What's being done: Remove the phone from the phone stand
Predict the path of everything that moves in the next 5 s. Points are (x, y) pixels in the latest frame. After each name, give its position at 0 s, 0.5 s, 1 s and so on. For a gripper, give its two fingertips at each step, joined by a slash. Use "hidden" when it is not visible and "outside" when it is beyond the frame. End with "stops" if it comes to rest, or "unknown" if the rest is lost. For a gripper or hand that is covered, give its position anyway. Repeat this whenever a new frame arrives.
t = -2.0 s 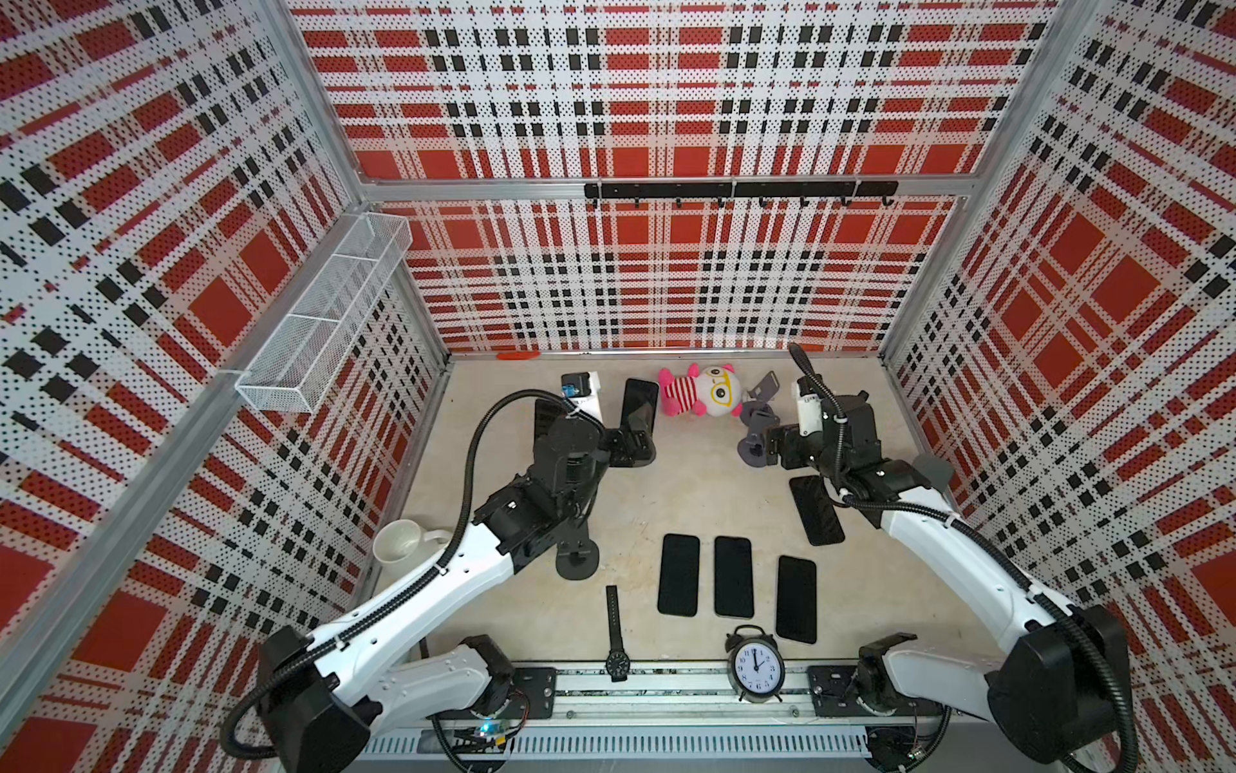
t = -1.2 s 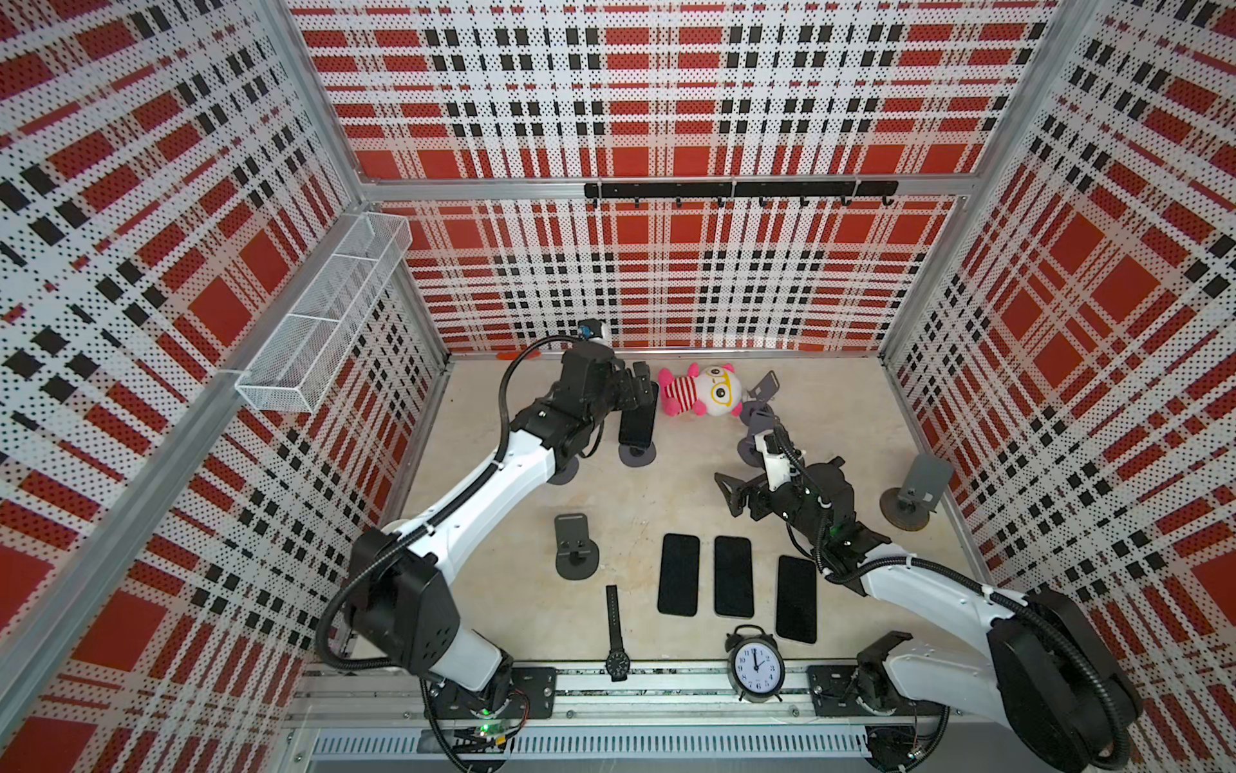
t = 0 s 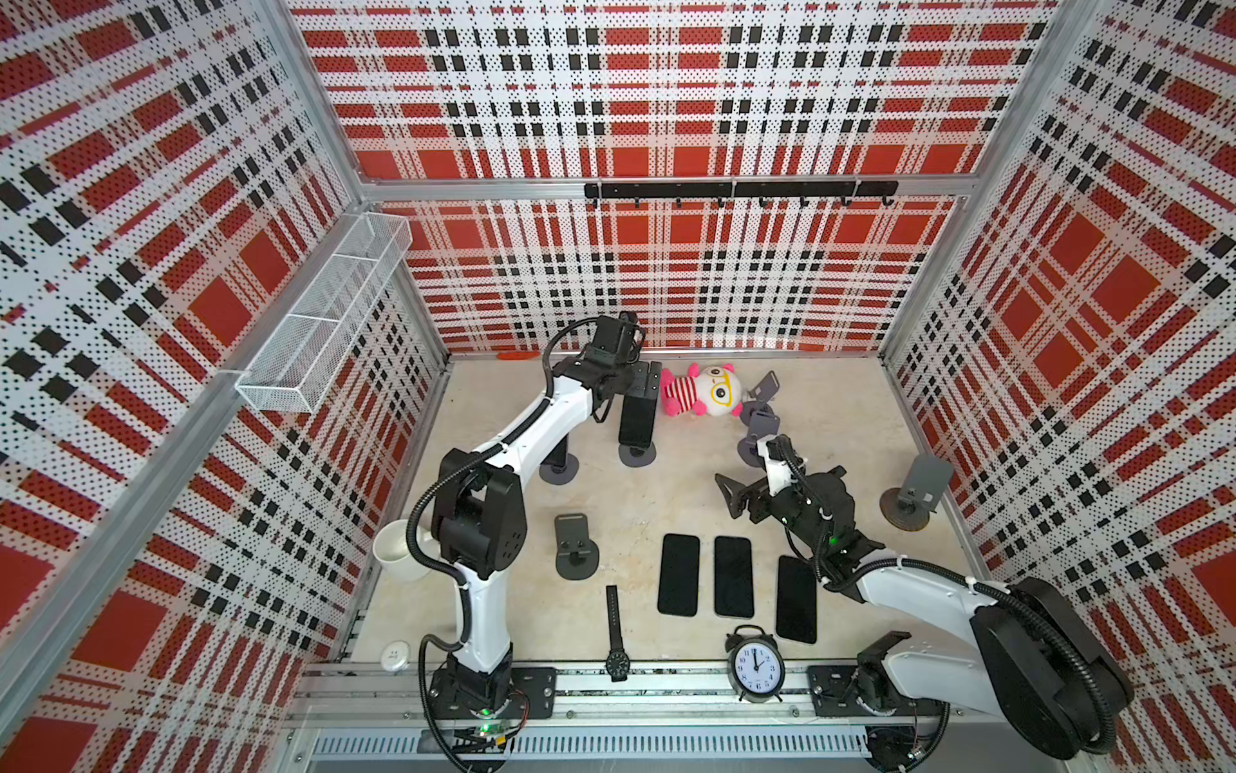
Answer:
black smartphone: (637, 412) (637, 412) (637, 412) (637, 412) (637, 412) (637, 412) (636, 408) (663, 417) (692, 443) (710, 473) (722, 493)
robot's left gripper: (614, 370)/(659, 377) (622, 368)/(666, 374) (623, 375)/(667, 382) (623, 384)/(664, 391) (627, 389)/(665, 395) (629, 390)/(662, 395) (627, 390)/(660, 395) (640, 376)/(676, 380) (708, 440)/(743, 447) (704, 472)/(737, 470) (706, 466)/(739, 461)
robot's right gripper: (715, 478)/(753, 457) (716, 477)/(754, 457) (717, 477)/(756, 458) (717, 478)/(755, 460) (716, 478)/(754, 460) (715, 479)/(753, 461) (715, 479)/(753, 460) (719, 475)/(759, 457) (747, 471)/(792, 459) (753, 466)/(800, 456) (758, 463)/(806, 455)

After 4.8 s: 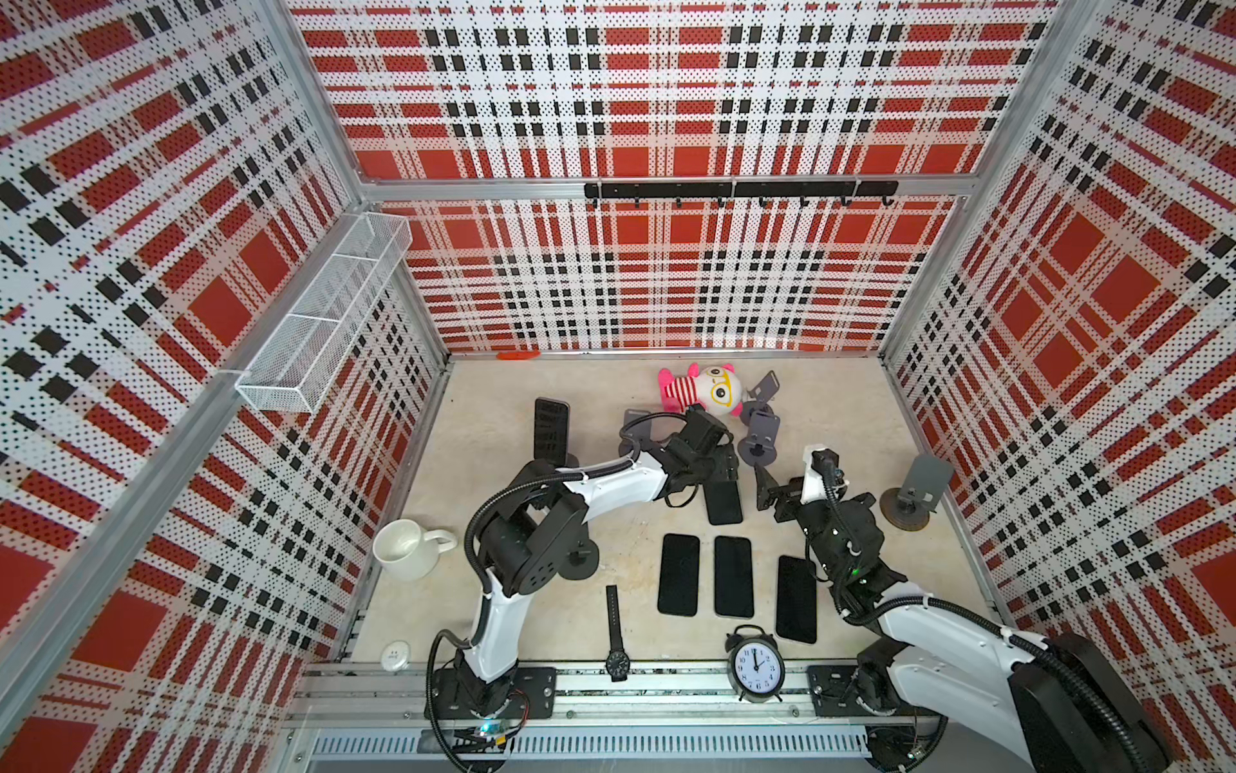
robot's right gripper: (755, 464)/(803, 456) (761, 461)/(810, 454) (766, 461)/(815, 457) (784, 447)/(834, 450) (784, 454)/(821, 449) (797, 452)/(836, 454) (812, 452)/(853, 459) (814, 451)/(854, 462) (833, 416)/(869, 437) (823, 409)/(860, 426) (815, 410)/(850, 423)

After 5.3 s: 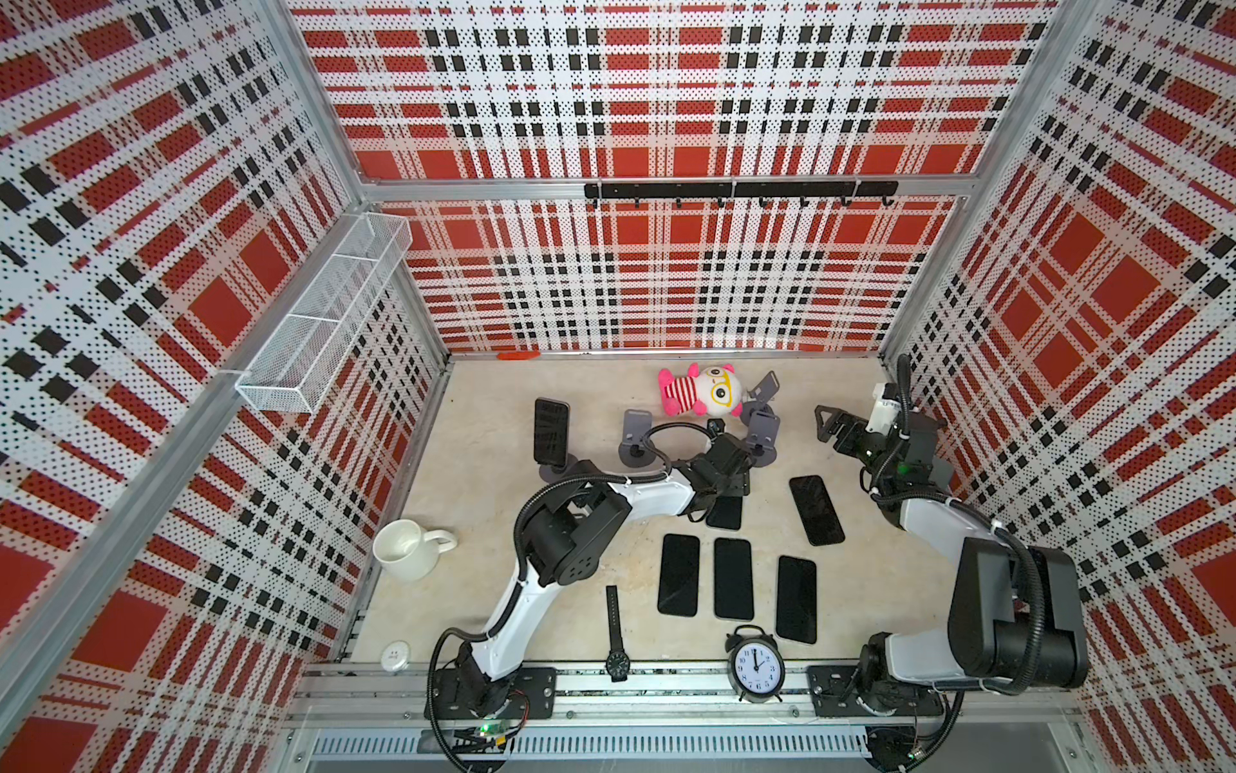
robot's left gripper: (714, 472)/(745, 472) (709, 470)/(741, 470) (704, 469)/(737, 468) (702, 468)/(738, 467) (699, 469)/(734, 469) (695, 429)/(735, 431) (621, 396)/(664, 394) (521, 386)/(569, 381) (513, 392)/(560, 394) (528, 391)/(573, 401) (528, 393)/(572, 401)
robot's right gripper: (816, 408)/(852, 421) (816, 406)/(851, 416) (817, 406)/(851, 415) (817, 405)/(851, 414) (817, 405)/(851, 413) (802, 395)/(838, 401) (728, 409)/(766, 398) (695, 423)/(732, 407) (718, 440)/(761, 423) stops

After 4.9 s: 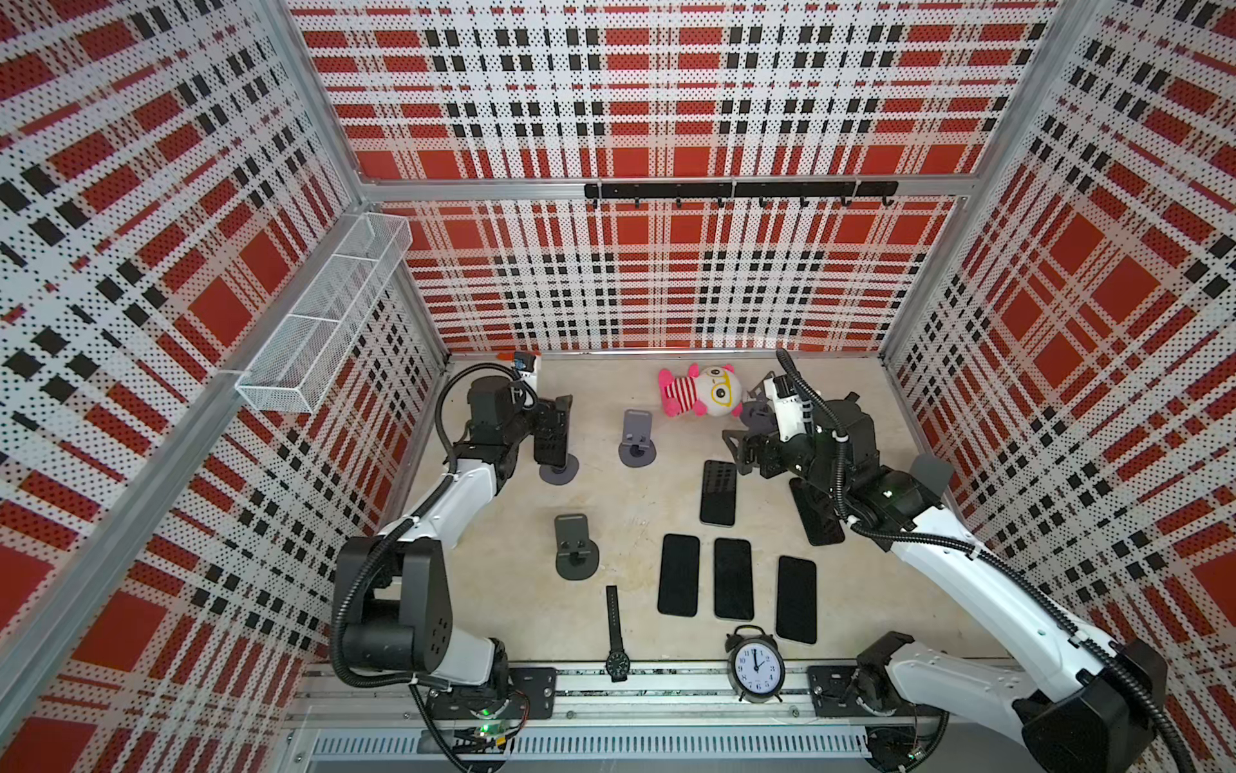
robot's left gripper: (527, 391)/(571, 399) (543, 394)/(587, 401) (538, 391)/(582, 396) (534, 398)/(576, 404) (537, 402)/(579, 409) (531, 411)/(571, 416) (535, 409)/(570, 414) (534, 409)/(571, 414) (532, 408)/(574, 415) (531, 412)/(571, 419) (539, 416)/(573, 421)
robot's right gripper: (723, 434)/(768, 419) (724, 439)/(769, 424) (728, 447)/(772, 433) (745, 449)/(791, 438) (739, 440)/(785, 430) (733, 426)/(779, 415) stops

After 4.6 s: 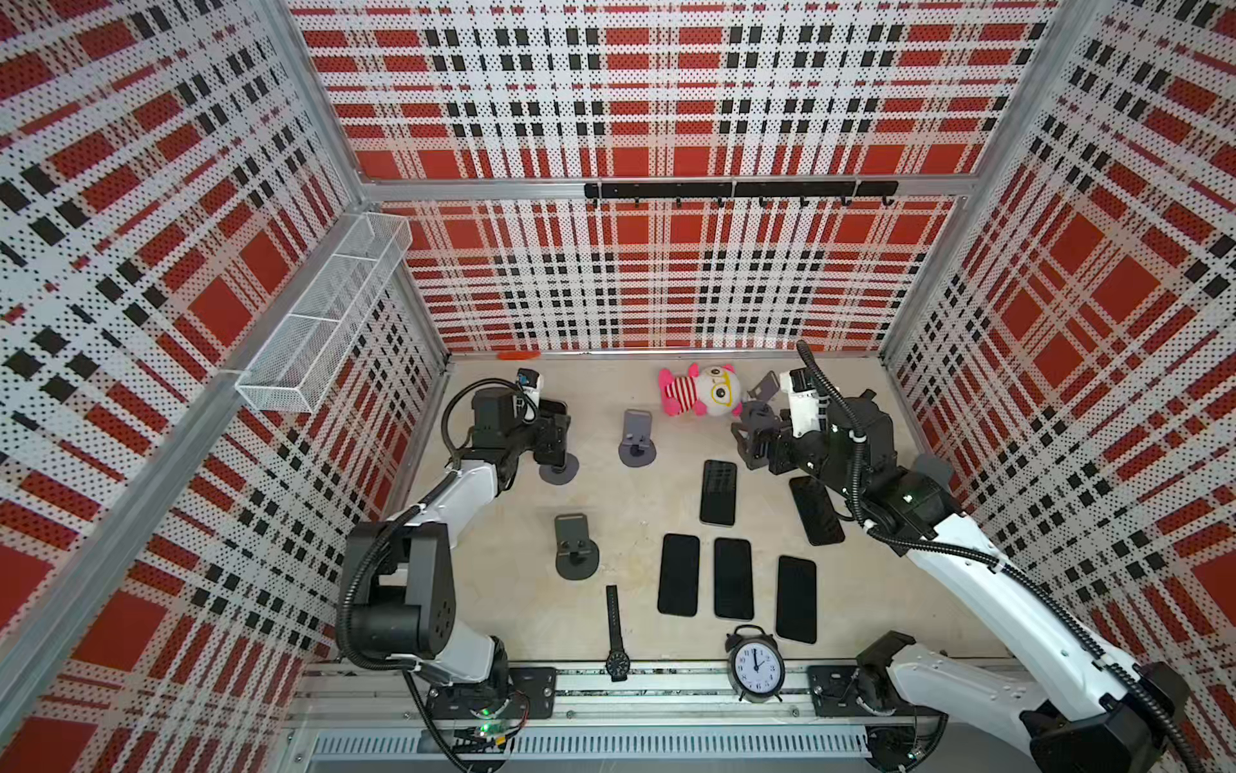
black smartphone: (550, 431) (555, 422) (560, 414) (602, 447) (636, 477) (638, 497) (637, 515) (634, 524) stops
robot's left gripper: (532, 413)/(571, 420) (540, 416)/(574, 421) (544, 400)/(580, 404) (617, 421)/(652, 429) (619, 456)/(654, 464) (624, 476)/(658, 484) (626, 490)/(659, 499) (627, 503)/(659, 512) stops
robot's right gripper: (732, 427)/(779, 415) (734, 433)/(780, 420) (734, 432)/(781, 420) (728, 430)/(774, 417) (729, 443)/(774, 429) (736, 439)/(783, 425) (737, 443)/(784, 429) (738, 443)/(785, 430) (739, 446)/(786, 432) (742, 449)/(790, 434) (756, 445)/(807, 430)

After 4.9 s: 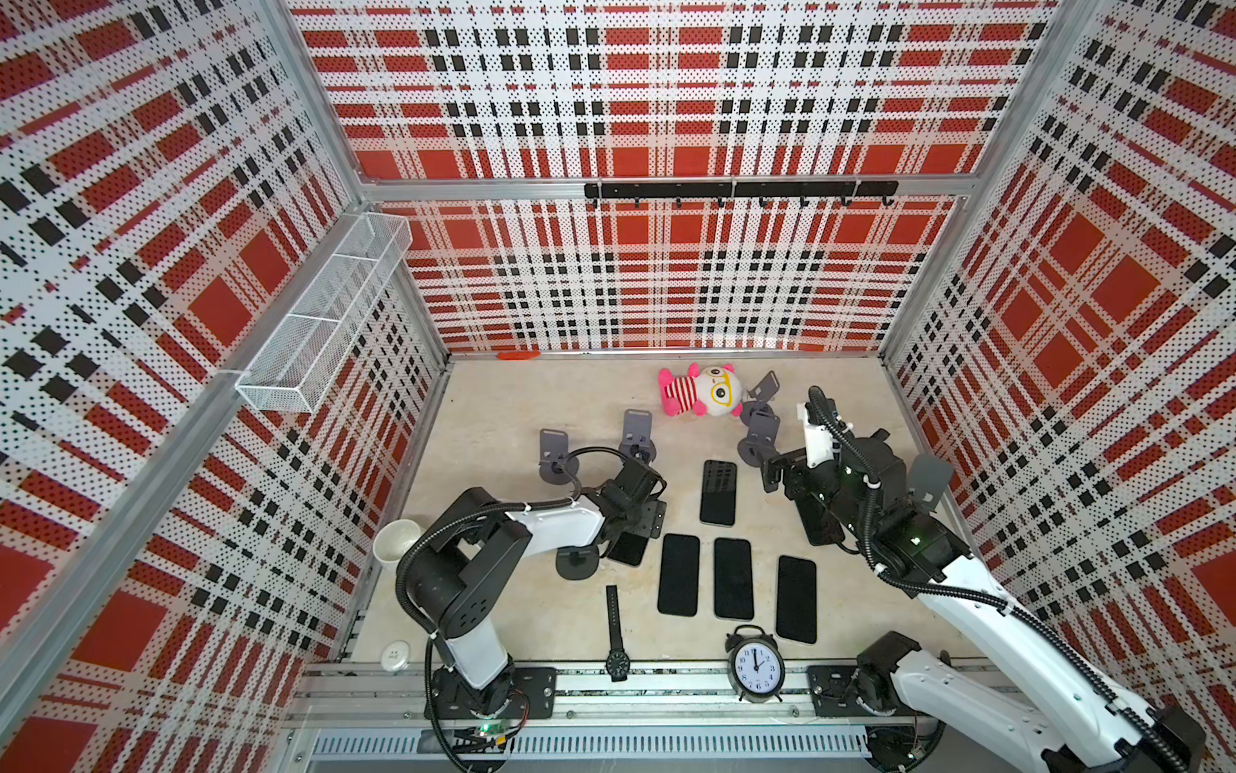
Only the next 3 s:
robot's left gripper: (621, 506)/(659, 515) (620, 430)/(669, 442) (511, 454)/(563, 451) (468, 474)/(519, 461) (462, 462)/(510, 448) stops
robot's right gripper: (755, 446)/(806, 431) (760, 454)/(811, 445) (805, 469)/(857, 475) (817, 477)/(869, 482) (813, 459)/(863, 464) (819, 445)/(868, 453) (819, 445)/(868, 453)

